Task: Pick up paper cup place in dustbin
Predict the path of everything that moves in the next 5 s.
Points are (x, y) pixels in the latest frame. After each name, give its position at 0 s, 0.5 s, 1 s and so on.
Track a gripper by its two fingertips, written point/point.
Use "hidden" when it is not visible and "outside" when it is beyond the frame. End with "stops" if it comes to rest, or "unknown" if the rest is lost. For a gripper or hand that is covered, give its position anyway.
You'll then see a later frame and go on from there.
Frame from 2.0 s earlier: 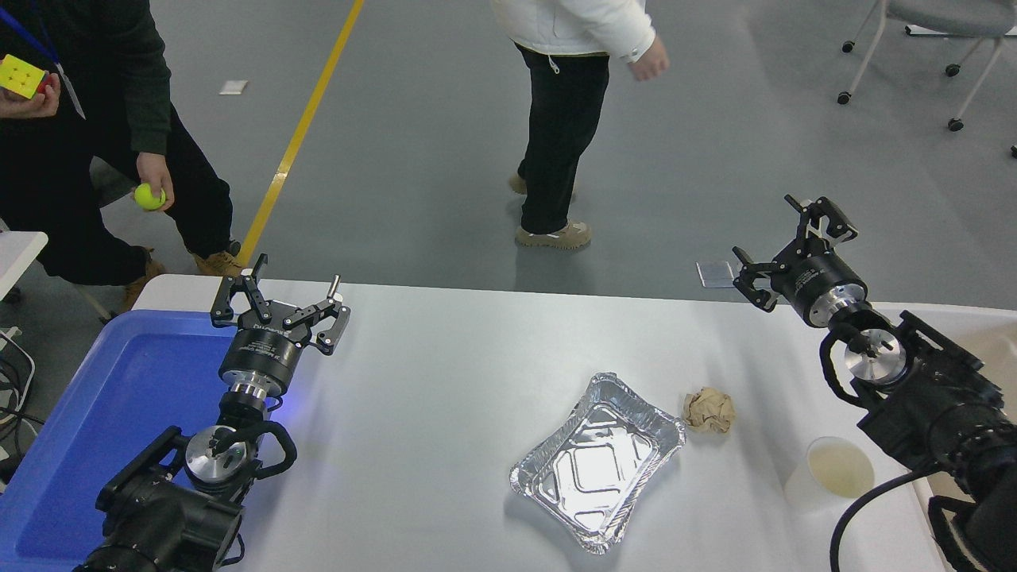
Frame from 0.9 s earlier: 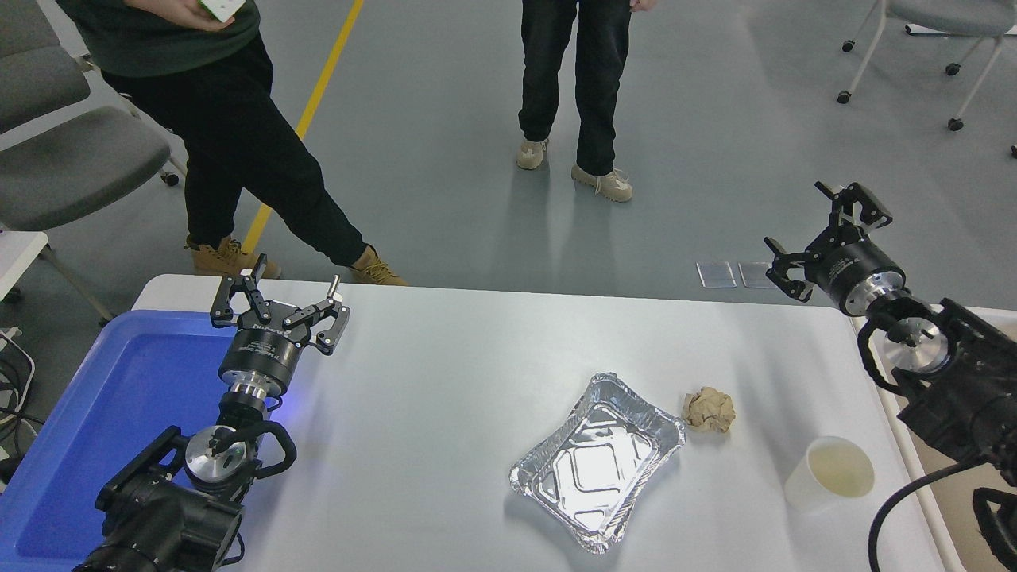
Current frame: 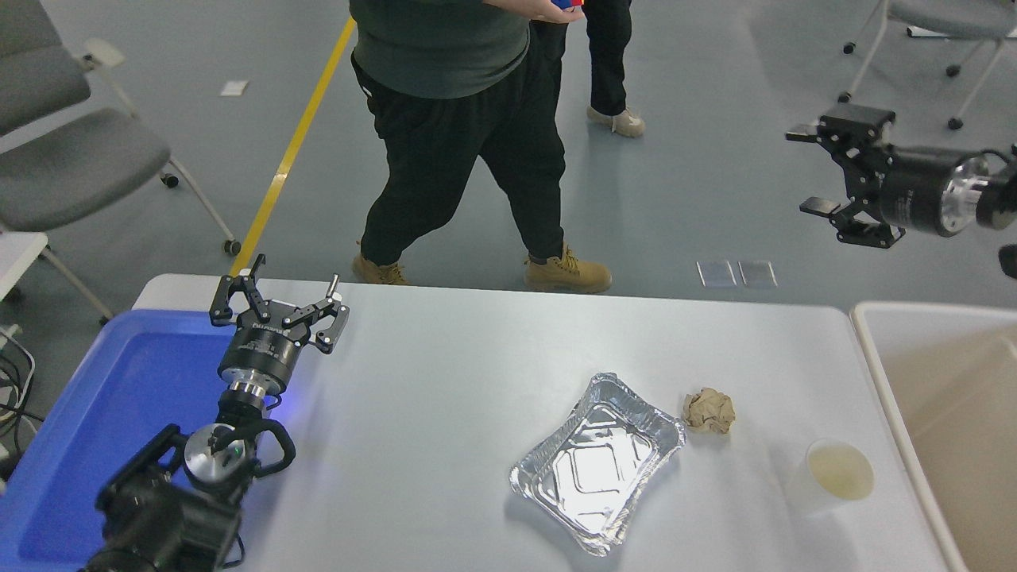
white paper cup: (829, 475) (829, 475) (829, 475) (829, 475) (829, 475) (829, 475) (829, 475) (829, 475) (831, 476) (839, 479) (883, 417)
robot's right gripper: (794, 138)/(808, 205) (729, 222)/(798, 246) (745, 313)/(832, 319) (798, 343)/(892, 345) (839, 392)/(923, 396) (831, 446)/(900, 445) (846, 470)/(912, 464) (841, 469)/(893, 463) (856, 475)/(856, 475) (859, 475)/(859, 475) (917, 410)/(917, 410)

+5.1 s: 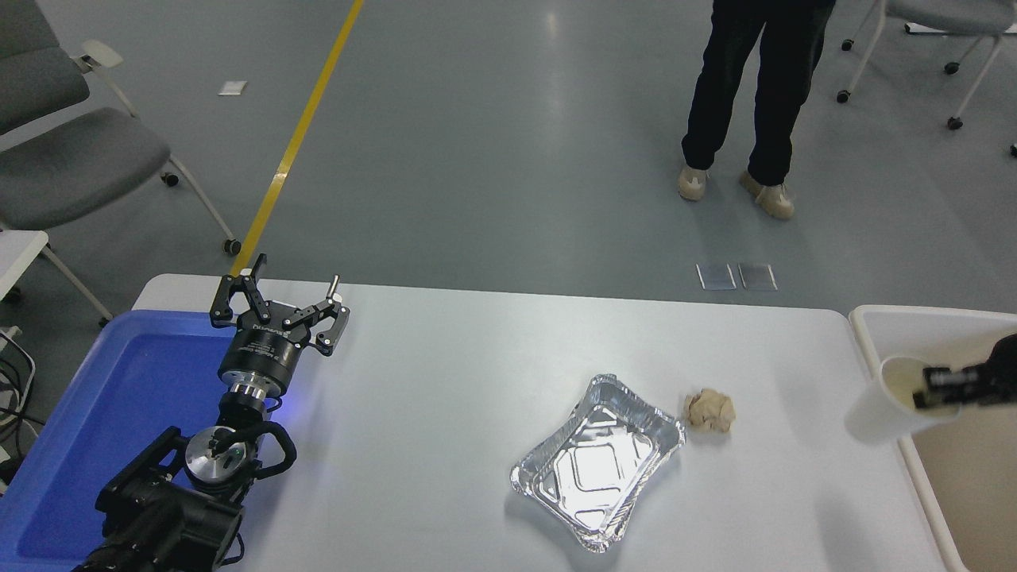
white paper cup: (893, 402) (939, 279) (1007, 203) hidden (1008, 300) (987, 397) hidden hidden hidden hidden hidden
robot's right gripper: (930, 385)/(930, 385) (980, 272)/(980, 272) outside outside outside (993, 444)/(993, 444) (1011, 430)/(995, 492) outside/(1007, 460) (984, 254)/(969, 317) (899, 84)/(899, 158) (823, 109)/(887, 143)

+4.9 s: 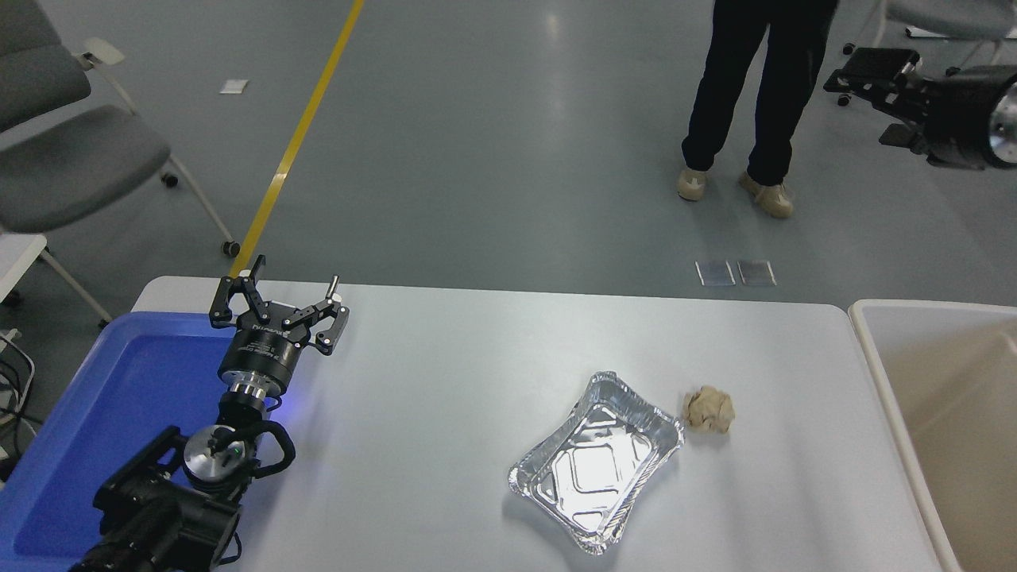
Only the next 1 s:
robot's right gripper: (832, 89)/(889, 133) (794, 221)/(874, 218) (787, 326)/(871, 317)

